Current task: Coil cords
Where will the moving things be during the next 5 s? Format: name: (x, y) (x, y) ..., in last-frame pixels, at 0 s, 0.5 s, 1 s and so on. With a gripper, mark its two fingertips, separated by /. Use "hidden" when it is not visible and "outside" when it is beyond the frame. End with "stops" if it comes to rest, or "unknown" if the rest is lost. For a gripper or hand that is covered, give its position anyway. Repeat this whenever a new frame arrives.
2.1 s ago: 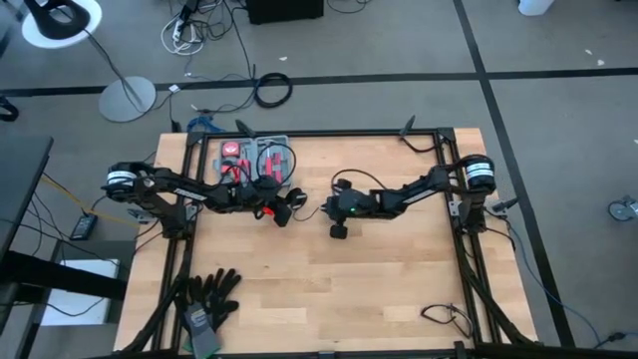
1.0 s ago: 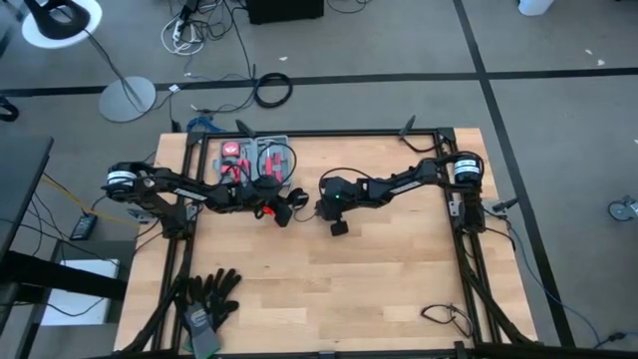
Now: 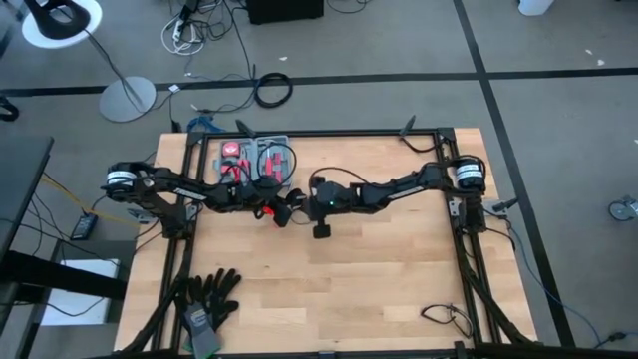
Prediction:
robot's right gripper: (300, 209)/(300, 208) (318, 215)/(318, 212) (314, 223)/(313, 216) (314, 221)/(314, 221) (306, 213)/(306, 213) (301, 188)/(301, 188) (313, 194)/(313, 194) (314, 212)/(314, 212) (334, 210)/(334, 210) (331, 202)/(331, 202) (327, 204)/(327, 203)

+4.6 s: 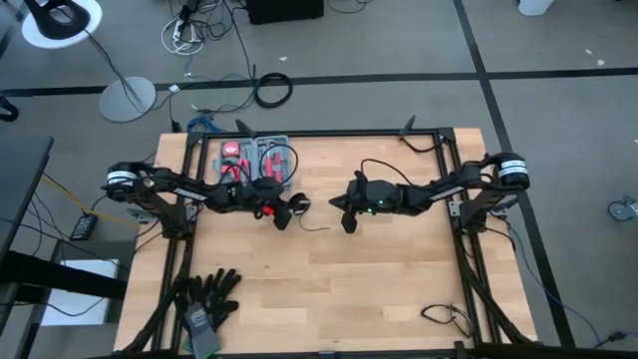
robot's right gripper: (329, 202)/(330, 201) (324, 205)/(325, 204) (324, 221)/(326, 212) (316, 232)/(317, 224) (315, 224)/(315, 224) (308, 212)/(308, 212) (330, 226)/(330, 223) (325, 227)/(326, 222) (318, 224)/(318, 224) (299, 201)/(299, 201) (311, 201)/(311, 201)

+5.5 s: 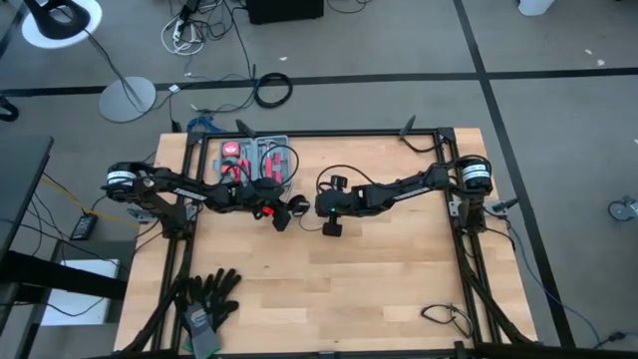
robot's right gripper: (321, 205)/(321, 205) (338, 210)/(338, 210) (327, 224)/(328, 219) (319, 231)/(319, 227) (302, 224)/(302, 224) (310, 218)/(310, 217) (320, 228)/(320, 221) (318, 235)/(318, 225) (324, 232)/(324, 228) (324, 226)/(324, 226) (304, 209)/(304, 209)

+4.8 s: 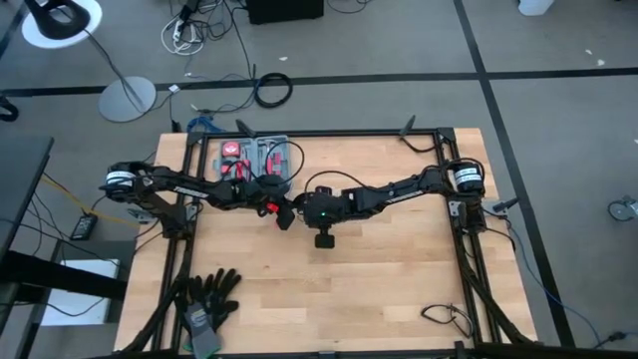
robot's right gripper: (309, 221)/(309, 221) (307, 202)/(307, 202) (332, 217)/(331, 212) (330, 225)/(329, 215) (330, 225)/(329, 218) (323, 220)/(323, 220) (302, 205)/(302, 205) (297, 204)/(297, 204) (307, 194)/(307, 194) (323, 206)/(323, 206) (331, 210)/(331, 210)

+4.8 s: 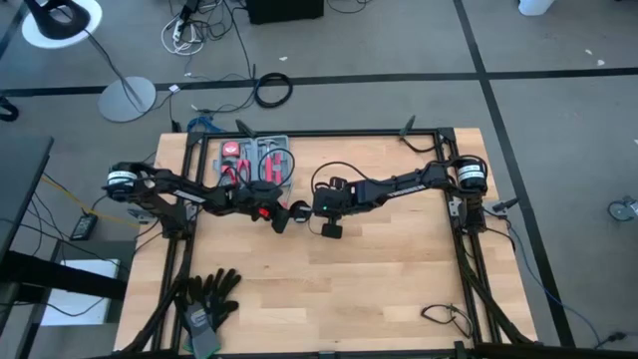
black wire spool: (300, 211) (300, 213) (302, 213) (303, 212) (308, 207) (307, 203) (305, 204) (307, 208) (310, 212) stops
robot's right gripper: (324, 210)/(324, 210) (351, 204)/(351, 204) (344, 218)/(345, 217) (334, 225)/(335, 216) (339, 228)/(339, 226) (330, 224)/(330, 224) (309, 209)/(309, 209) (302, 206)/(302, 206) (304, 203)/(304, 203) (321, 207)/(321, 207) (321, 209)/(321, 209)

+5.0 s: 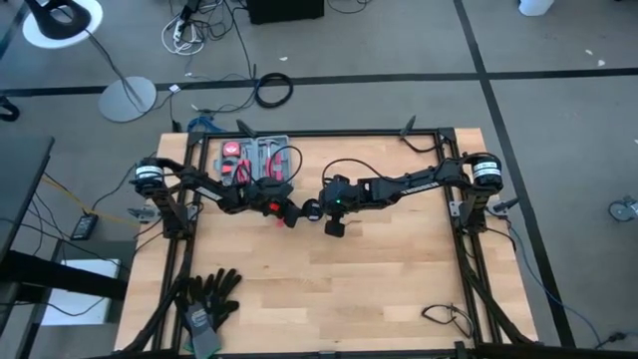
robot's left gripper: (307, 216)/(307, 216) (307, 214)/(308, 215) (305, 212)/(307, 214) (304, 203)/(305, 205) (295, 191)/(297, 196) (299, 188)/(301, 194) (311, 184)/(312, 190) (315, 182)/(318, 188) (312, 181)/(317, 190) (317, 174)/(325, 188) (307, 188)/(314, 201)
robot's right gripper: (321, 209)/(321, 209) (329, 207)/(329, 207) (336, 208)/(336, 208) (344, 203)/(344, 203) (349, 209)/(349, 209) stops

